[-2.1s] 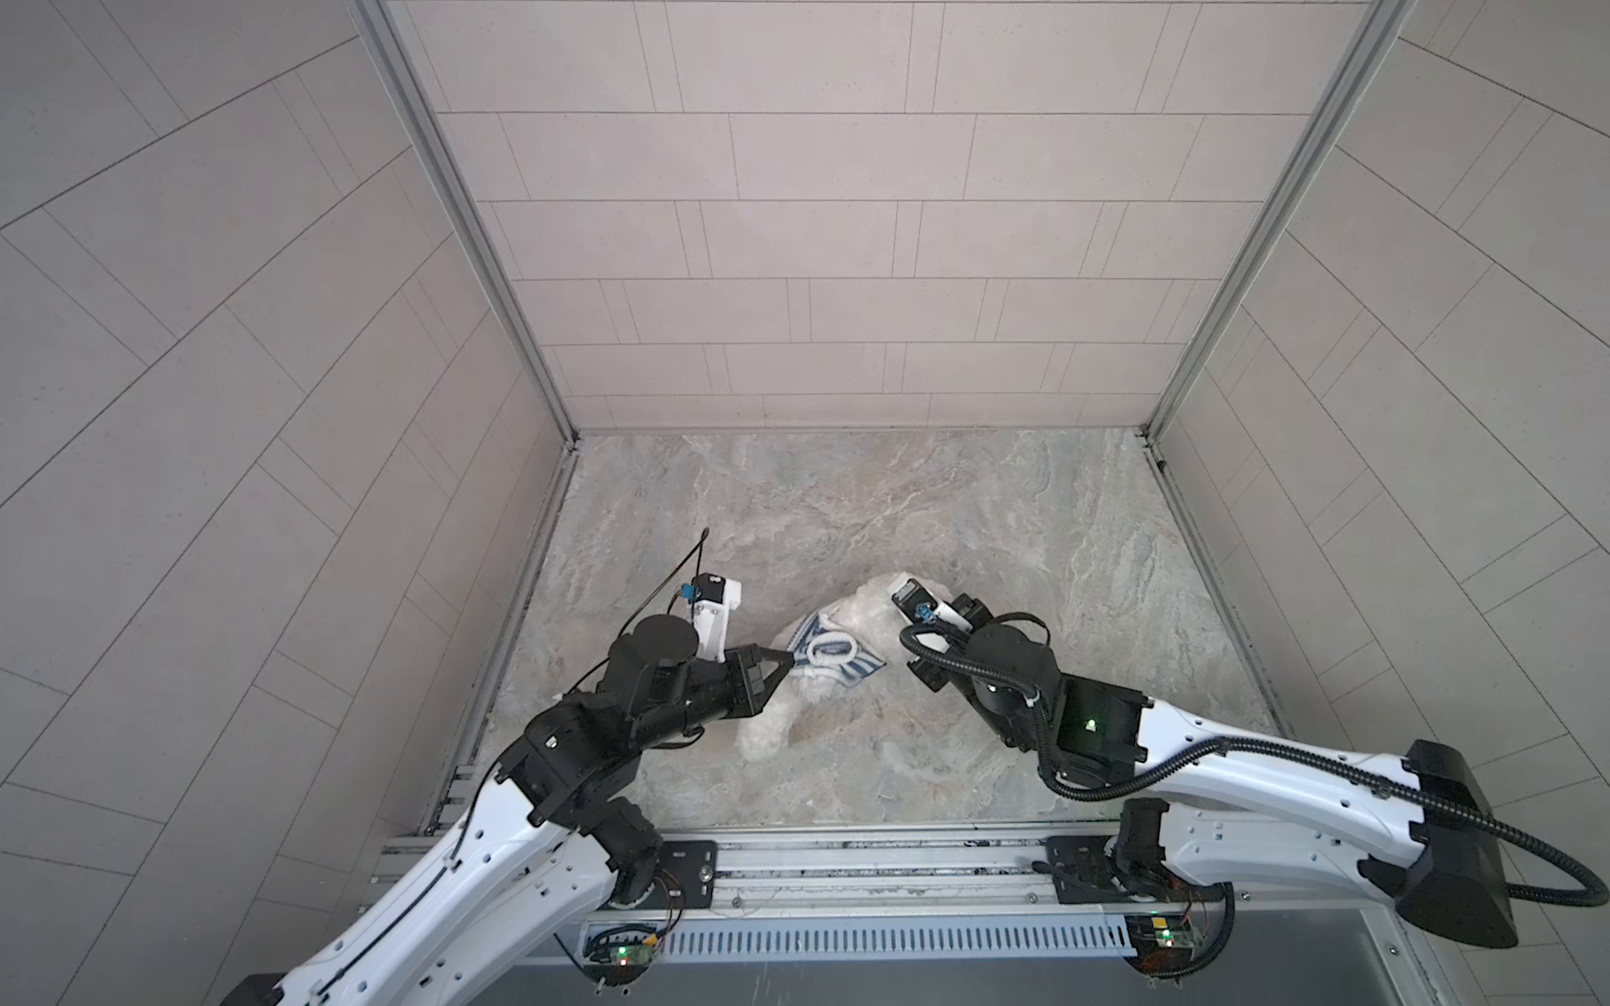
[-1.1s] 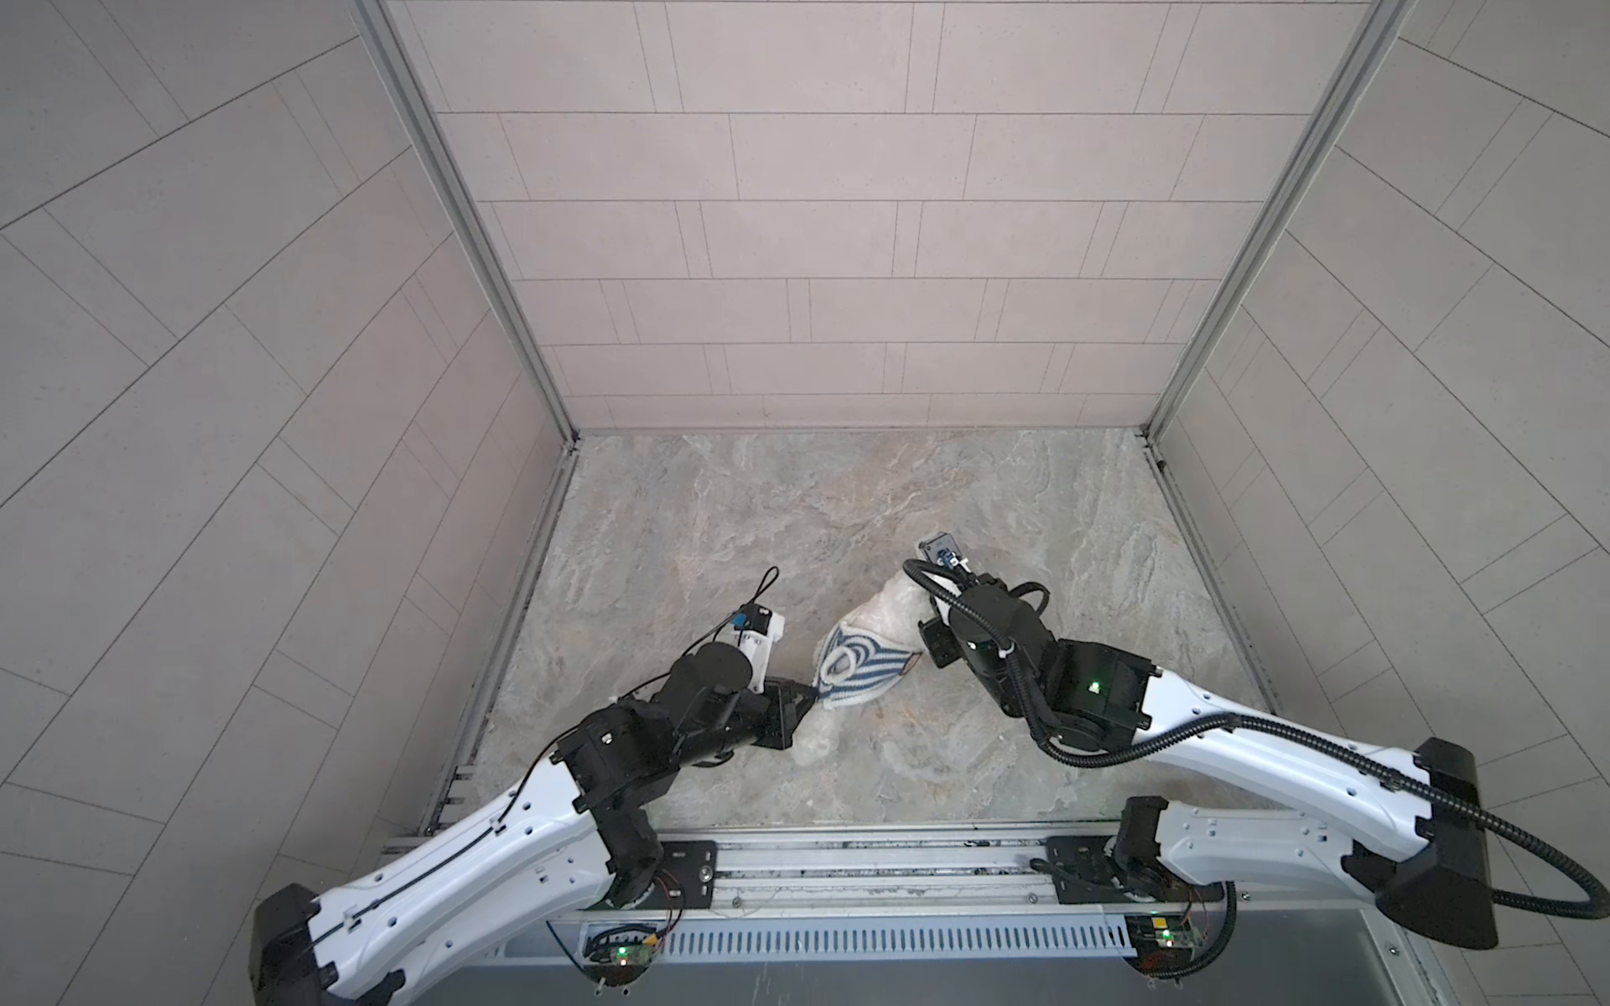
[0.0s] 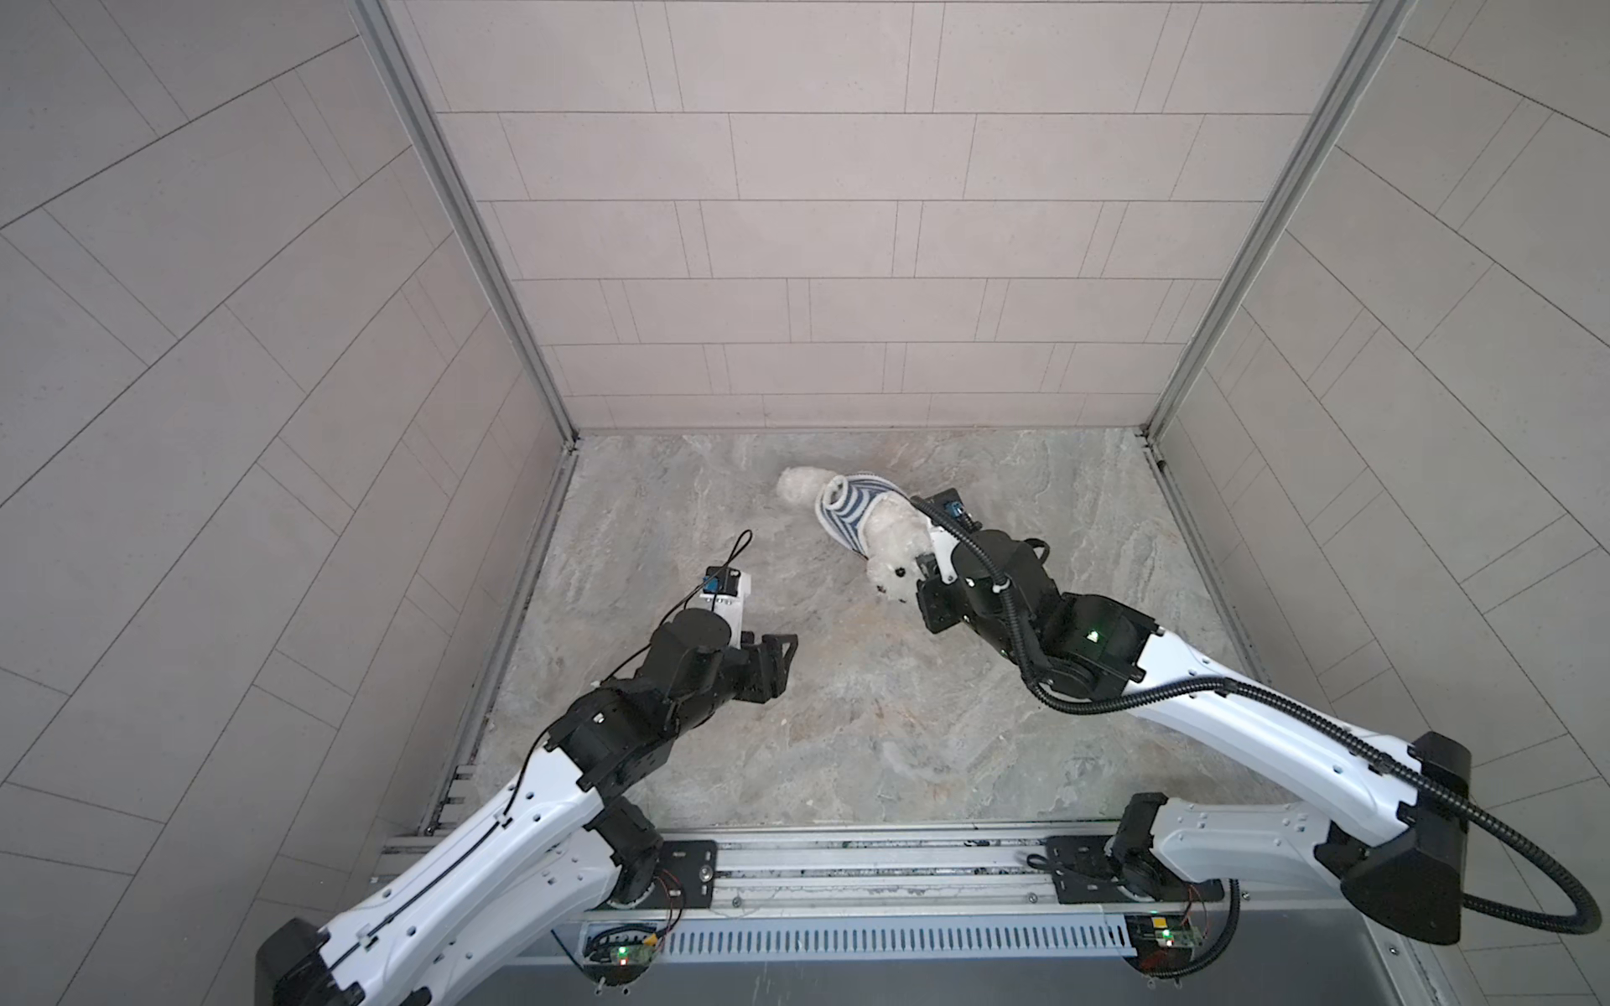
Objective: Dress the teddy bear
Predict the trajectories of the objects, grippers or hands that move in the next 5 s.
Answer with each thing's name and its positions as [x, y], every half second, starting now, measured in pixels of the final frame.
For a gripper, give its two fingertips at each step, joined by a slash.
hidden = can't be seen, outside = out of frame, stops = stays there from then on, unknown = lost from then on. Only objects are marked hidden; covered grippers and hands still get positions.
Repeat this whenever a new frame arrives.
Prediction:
white teddy bear: [873, 528] [869, 573] [865, 596] [905, 596] [915, 598] [920, 598] [923, 602] [923, 604] [923, 604] [919, 593] [882, 595]
blue and white striped sweater: [853, 508] [843, 546] [843, 561] [903, 576] [918, 582] [924, 582] [926, 581] [926, 581] [926, 581] [922, 571] [876, 572]
left gripper: [797, 636]/[790, 661] [804, 630]/[796, 654] [808, 609]/[800, 636] [847, 602]/[842, 624] [867, 599]/[860, 619] [883, 610]/[878, 630] [900, 612]/[894, 632] [907, 615]/[899, 634] [910, 618]/[903, 634] [894, 611]/[889, 624] [842, 597]/[837, 607]
right gripper: [916, 586]/[921, 573] [896, 586]/[898, 576] [898, 604]/[898, 596] [959, 616]/[959, 609] [973, 615]/[975, 605] [974, 643]/[983, 631] [958, 679]/[973, 665] [951, 678]/[961, 665] [951, 670]/[957, 662] [943, 649]/[946, 643] [909, 638]/[909, 631]

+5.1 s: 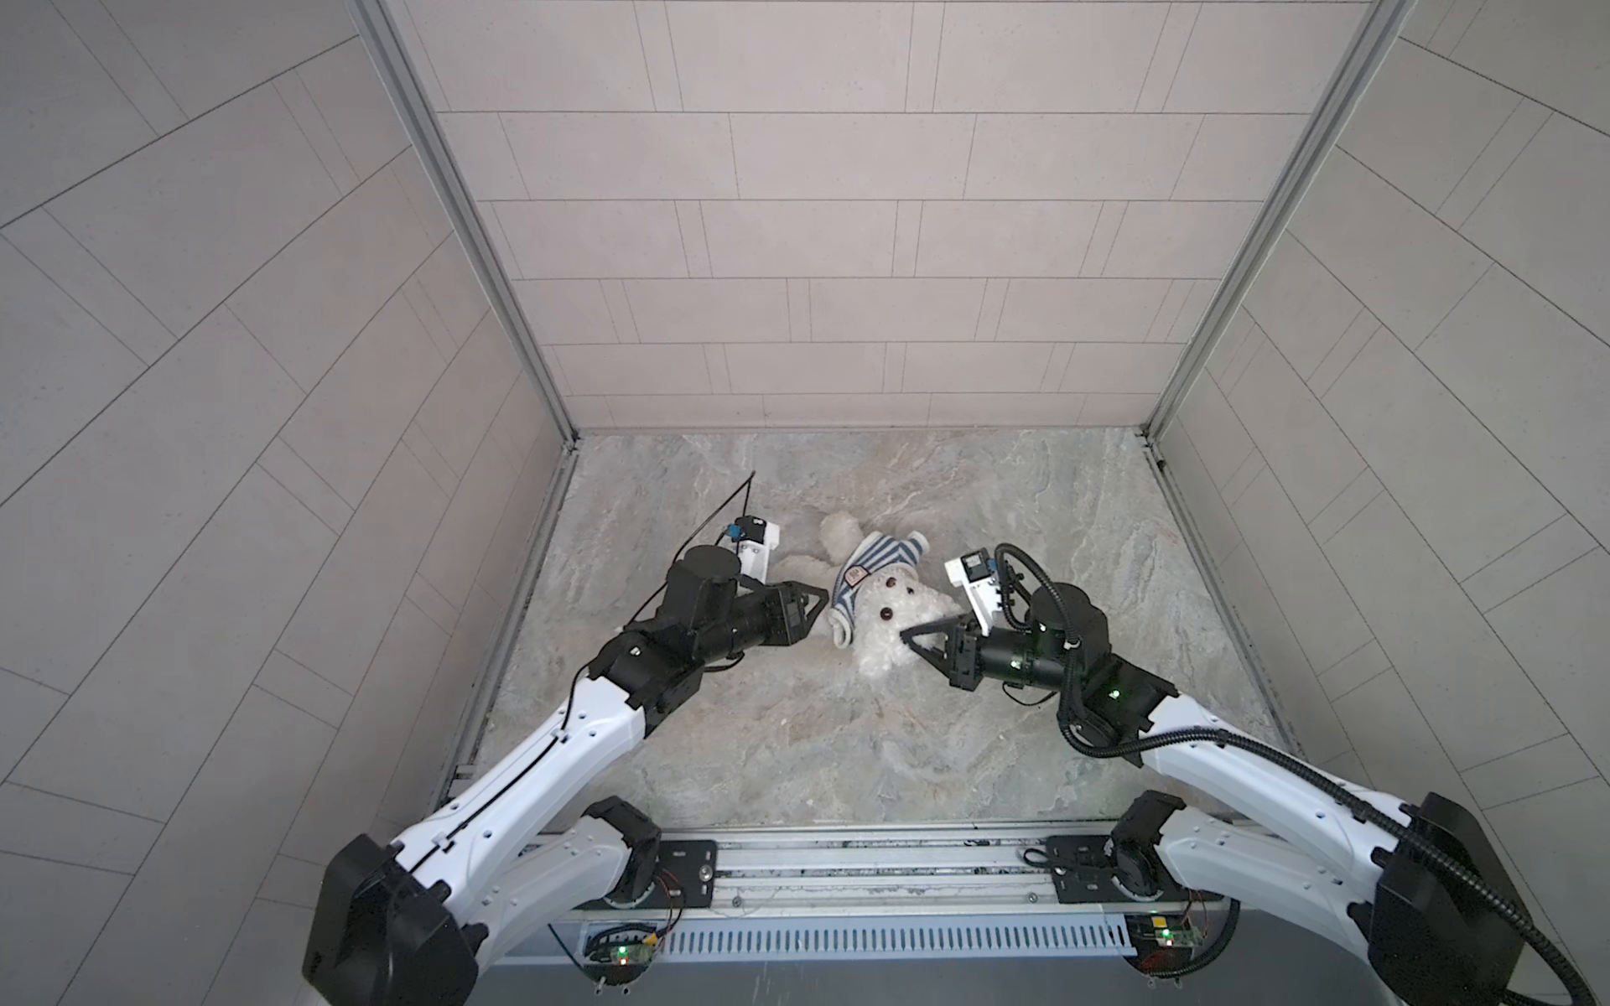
white teddy bear: [873, 596] [860, 626] [859, 626] [858, 626] [862, 622] [870, 629] [878, 617] [883, 608] [885, 603] [916, 583] [920, 581]
blue and white striped sweater: [865, 573] [850, 606] [847, 606] [844, 606] [841, 608] [835, 631] [834, 627] [837, 628] [841, 621] [879, 603] [891, 599]
left gripper: [830, 594]/[825, 604] [815, 621]/[813, 631] [815, 624]/[813, 633] [815, 627]/[813, 635] [808, 634]/[805, 641] [797, 659]/[795, 666] [792, 637]/[791, 645] [797, 623]/[795, 630] [799, 615]/[798, 624] [831, 609]/[823, 625] [858, 615]/[844, 639]
right gripper: [901, 636]/[901, 629] [888, 661]/[890, 656] [889, 662]/[890, 657] [890, 663]/[890, 658] [902, 656]/[904, 651] [923, 639]/[923, 634] [924, 617]/[925, 612] [926, 601]/[929, 596] [931, 598]/[933, 593] [947, 577]/[950, 570] [938, 570]/[940, 562]

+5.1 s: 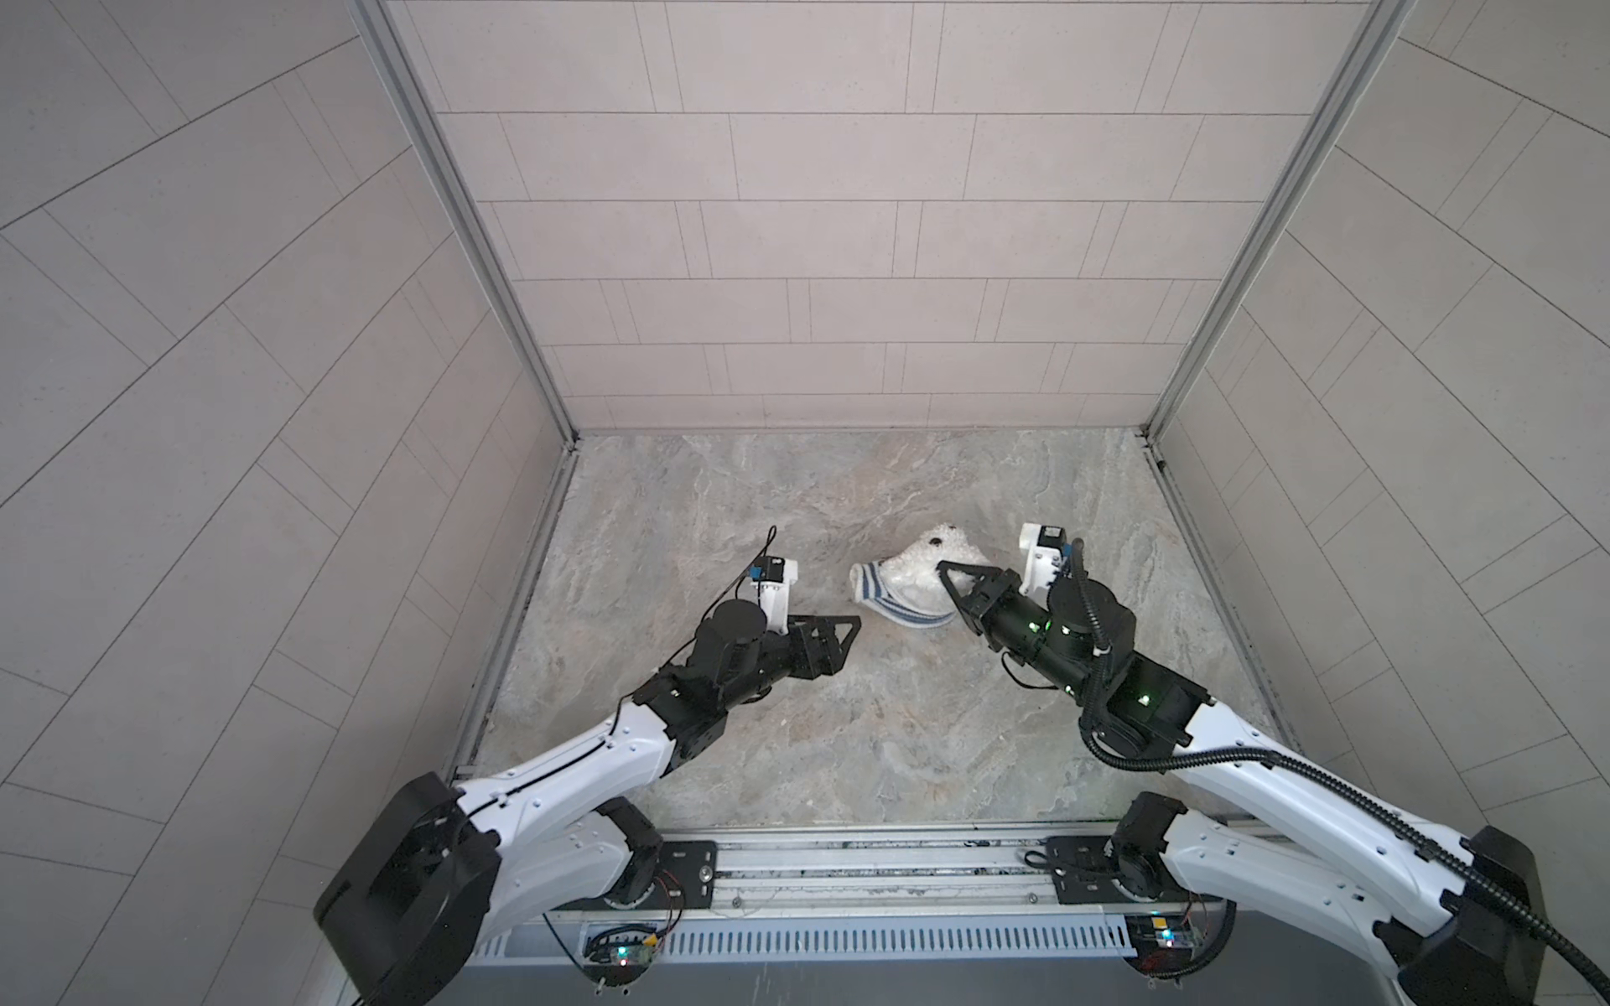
white teddy bear: [921, 581] [911, 581] [908, 576] [904, 580] [896, 589] [865, 651] [850, 674] stops
blue and white striped sweater: [893, 599] [888, 599] [883, 591] [878, 596] [868, 601] [828, 634] [816, 653] stops
left gripper: [863, 616]/[848, 641] [873, 591]/[865, 609] [865, 573]/[868, 591] [859, 562]/[858, 569] [850, 568]/[848, 576] [836, 600]/[833, 609] [829, 617]/[826, 627] [832, 616]/[828, 628] [828, 618]/[823, 634] [800, 648]/[793, 668] [801, 657]/[797, 676]
right gripper: [936, 568]/[938, 561] [926, 573]/[928, 568] [921, 573]/[923, 566] [916, 570]/[918, 563] [916, 563]/[918, 558] [911, 643]/[943, 613] [883, 712]/[925, 666] [879, 719]/[907, 679] [889, 698]/[905, 679] stops

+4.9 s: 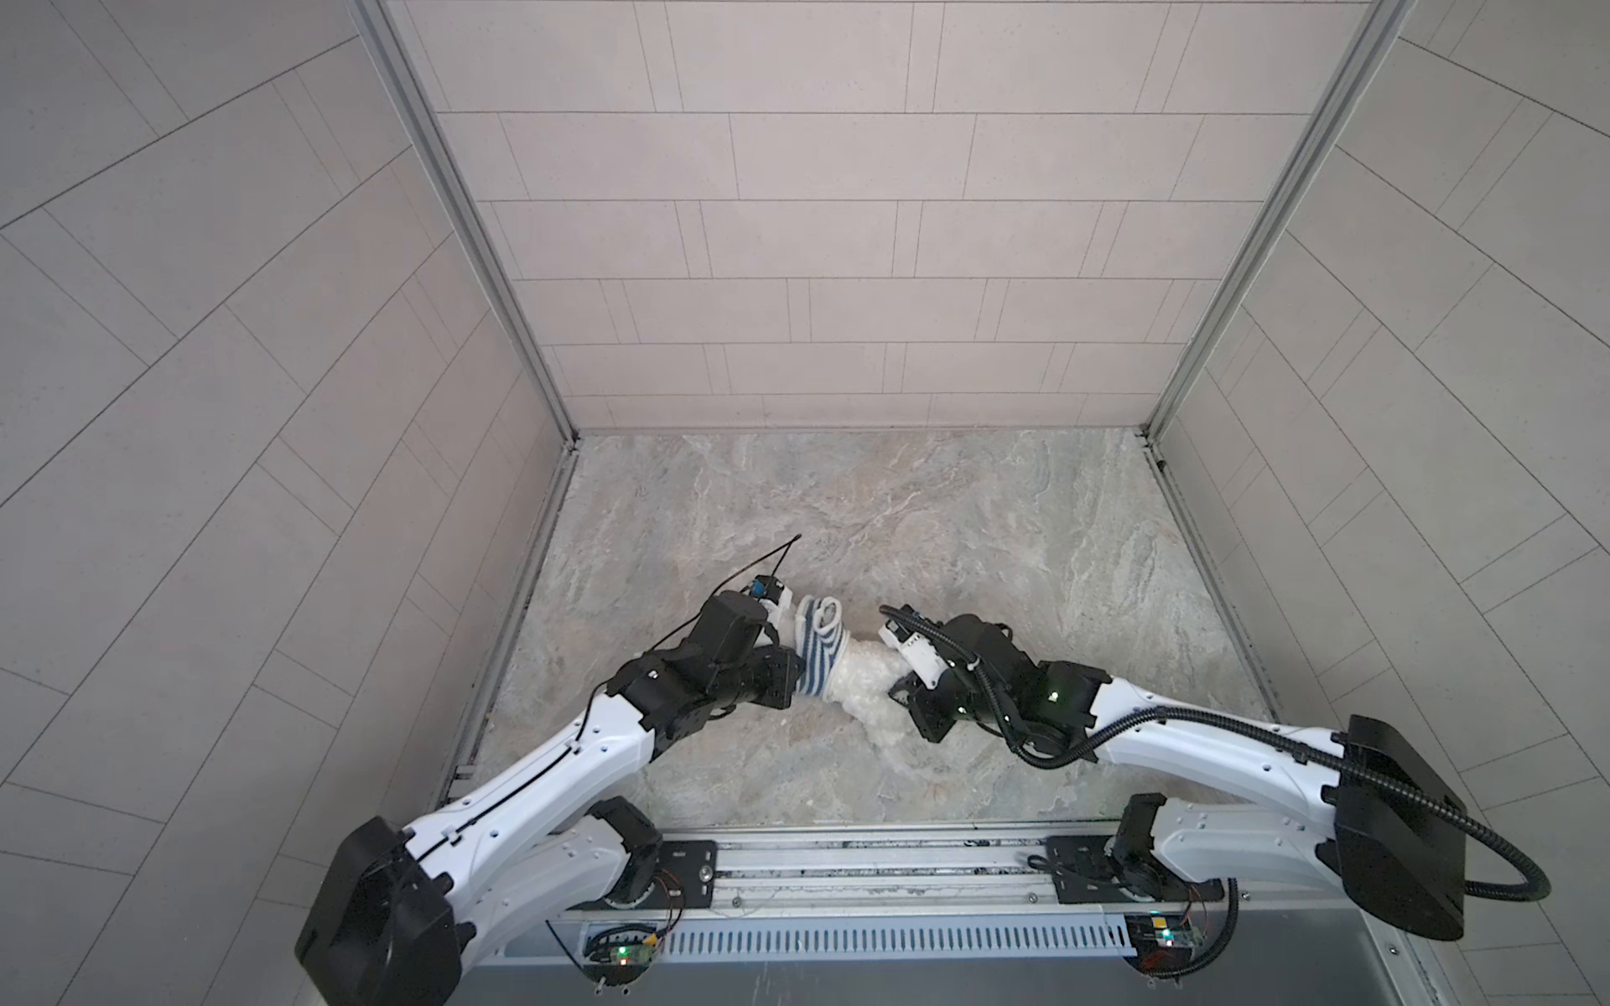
white teddy bear: [840, 666] [840, 666] [842, 662] [845, 658] [848, 654] [860, 622] [870, 594] [865, 583] stops
blue and white striped sweater: [818, 646] [815, 646] [811, 641] [813, 636] [815, 631] [829, 592] [839, 558] [833, 546] stops
left gripper: [802, 656]/[797, 677] [798, 659]/[795, 672] [788, 646]/[786, 659] [784, 636]/[783, 650] [780, 626]/[780, 641] [797, 621]/[788, 644] [810, 614]/[795, 643] [810, 601]/[797, 626] [800, 591]/[795, 604] [795, 589]/[792, 596] [770, 573]/[767, 581]
right gripper: [888, 694]/[901, 679] [890, 692]/[901, 677] [894, 688]/[903, 676] [904, 691]/[912, 679] [913, 694]/[921, 682] [919, 666]/[922, 656] [922, 642]/[922, 635] stops

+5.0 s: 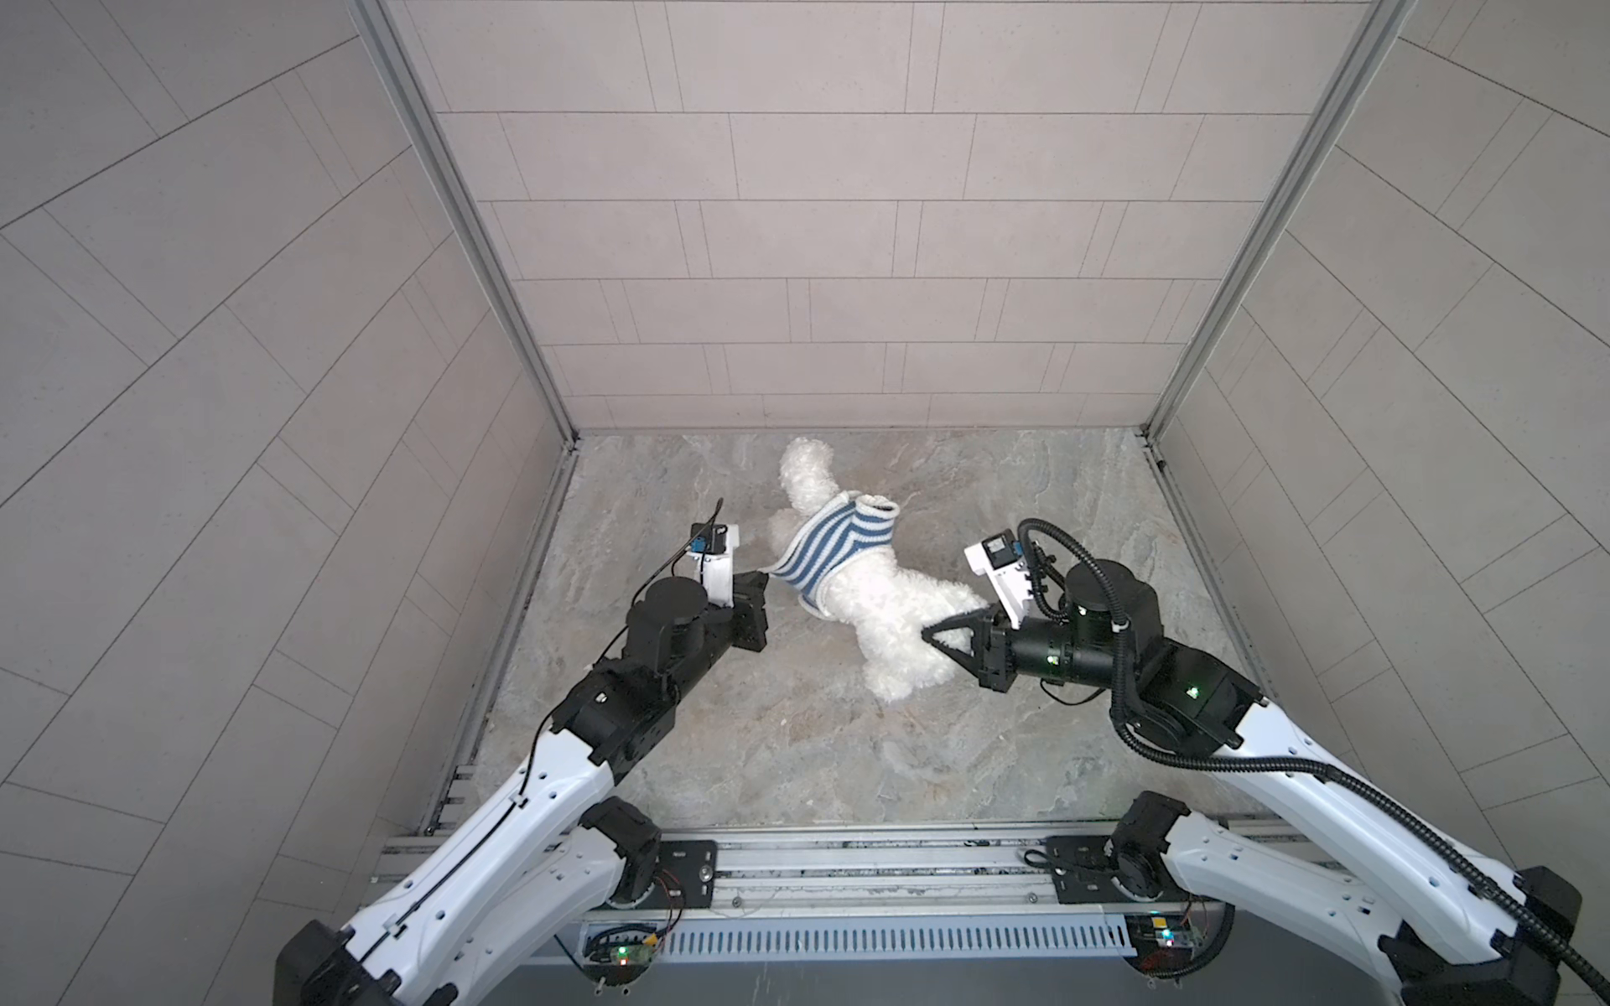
white teddy bear: [868, 578] [870, 575] [871, 557] [873, 531] [884, 520] [888, 518] [889, 513] [868, 615] [855, 690] [872, 654] [878, 659]
blue and white striped sweater: [833, 541] [838, 537] [843, 520] [847, 493] [858, 480] [863, 478] [865, 474] [849, 610] [849, 688] [875, 638] [879, 673]
left gripper: [770, 573]/[767, 581] [773, 564]/[773, 572] [797, 580]/[811, 604] [835, 612]/[871, 665] [853, 603]/[899, 658] [855, 583]/[888, 629] [875, 593]/[888, 616] [850, 615]/[858, 631] [827, 628]/[834, 645] [844, 624]/[848, 640] [854, 624]/[857, 642]
right gripper: [921, 636]/[921, 629] [922, 634]/[922, 627] [920, 617]/[920, 609] [914, 589]/[914, 582] [921, 573]/[921, 565] [923, 568]/[926, 561] [927, 564]/[927, 557] [943, 581]/[950, 566] [958, 615]/[971, 578] [937, 647]/[956, 591] [894, 666]/[925, 610]

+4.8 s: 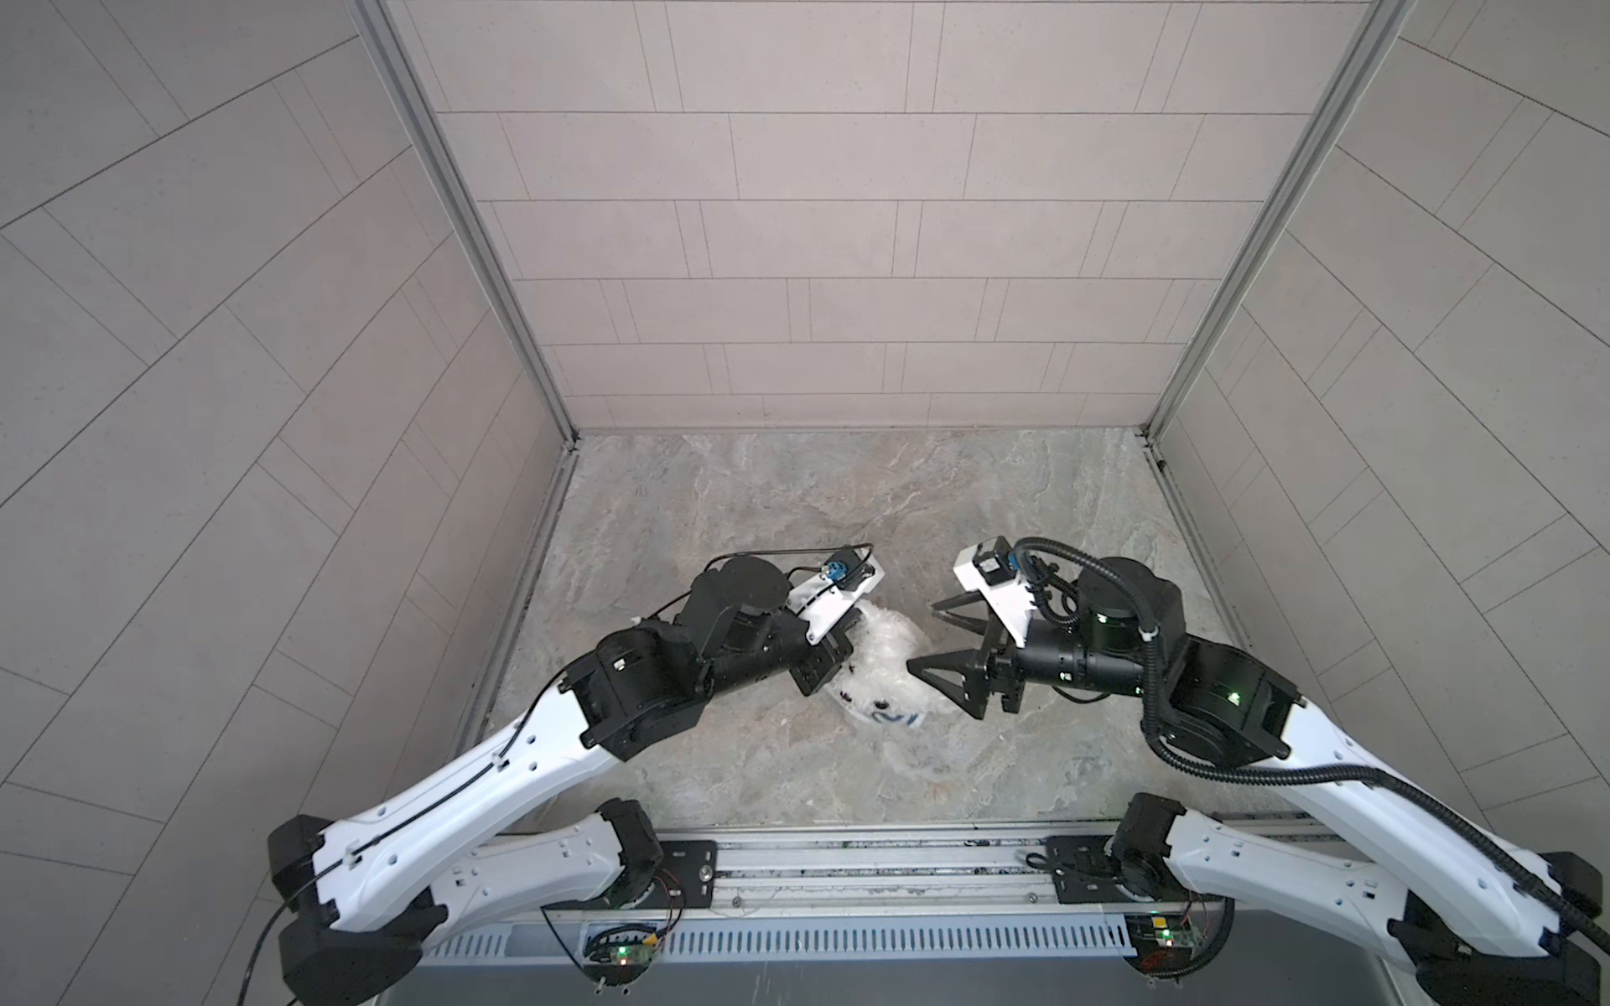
white teddy bear: [875, 661] [881, 656] [882, 653] [881, 652] [892, 644] [906, 635] [875, 631] [870, 636] [863, 611] stops
blue and white striped sweater: [878, 689] [881, 650] [881, 635] [878, 638] [878, 623] [878, 604] [830, 604] [820, 609] [830, 573] stops
left gripper: [853, 624]/[855, 641] [856, 624]/[859, 643] [856, 622]/[859, 644] [853, 619]/[856, 644] [844, 611]/[842, 632] [834, 602]/[825, 618] [782, 583]/[777, 594] [782, 596]/[777, 611] [775, 578]/[775, 589] [770, 556]/[770, 565] [762, 556]/[762, 563]
right gripper: [906, 664]/[933, 606] [877, 669]/[912, 617] [866, 669]/[900, 626] [868, 665]/[894, 635] [901, 662]/[920, 638] [943, 659]/[954, 641] [931, 651]/[943, 639] [931, 656]/[946, 631] stops

